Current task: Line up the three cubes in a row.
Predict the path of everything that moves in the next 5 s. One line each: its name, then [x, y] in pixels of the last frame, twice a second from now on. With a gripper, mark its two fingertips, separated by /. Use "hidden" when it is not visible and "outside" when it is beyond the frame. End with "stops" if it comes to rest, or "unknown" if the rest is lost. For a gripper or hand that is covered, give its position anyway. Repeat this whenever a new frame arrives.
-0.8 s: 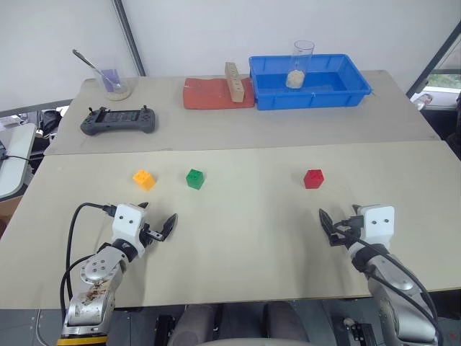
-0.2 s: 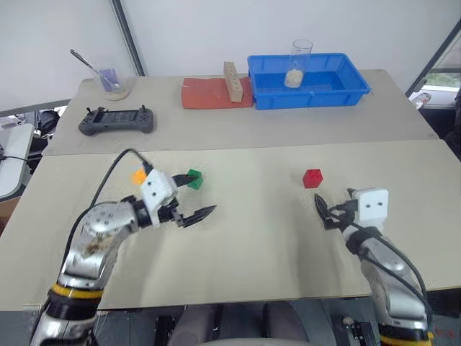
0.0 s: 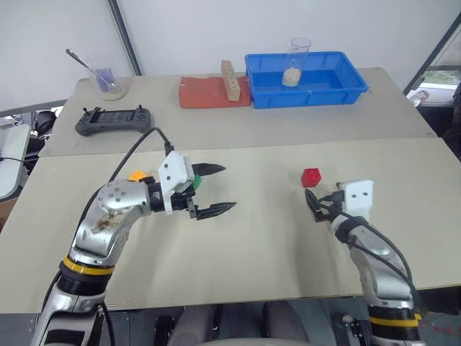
red cube: [310, 177] [308, 177] [296, 177] [286, 209] [289, 225] [296, 223] [299, 224] stops
green cube: [192, 180] [189, 180] [187, 181] [190, 180] [192, 180] [193, 179] [196, 178] [197, 177] [197, 176] [217, 198] [254, 229]
left gripper: [226, 168]/[237, 203] [236, 167]/[246, 203] [229, 170]/[240, 205] [221, 197]/[227, 235] [220, 216]/[222, 257] [214, 209]/[220, 245] [188, 190]/[208, 211] [177, 176]/[204, 188] [186, 174]/[206, 184] [211, 195]/[219, 205] [249, 224]/[252, 238]
right gripper: [305, 188]/[336, 183] [290, 176]/[320, 172] [282, 180]/[302, 173] [277, 218]/[285, 202] [284, 236]/[285, 217] [283, 231]/[285, 206] [265, 218]/[272, 185] [254, 210]/[263, 172] [252, 208]/[263, 171] [272, 223]/[280, 185] [303, 247]/[306, 208]

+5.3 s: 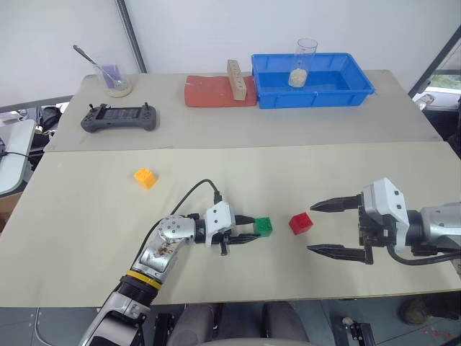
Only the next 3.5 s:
yellow cube: [145, 178] [144, 178] [141, 180] [144, 178] [139, 179] [166, 190] [203, 209] [228, 226]
left gripper: [258, 221]/[261, 235] [247, 216]/[253, 243] [188, 211]/[201, 237] [120, 189]/[147, 201] [132, 174]/[152, 184] [161, 186]/[177, 196] [201, 204]/[211, 219] [230, 218]/[235, 236]
right gripper: [307, 247]/[310, 208] [303, 241]/[307, 202] [290, 226]/[293, 186] [261, 197]/[265, 158] [257, 193]/[262, 152] [264, 199]/[270, 160] [271, 210]/[277, 172] [276, 218]/[282, 180]

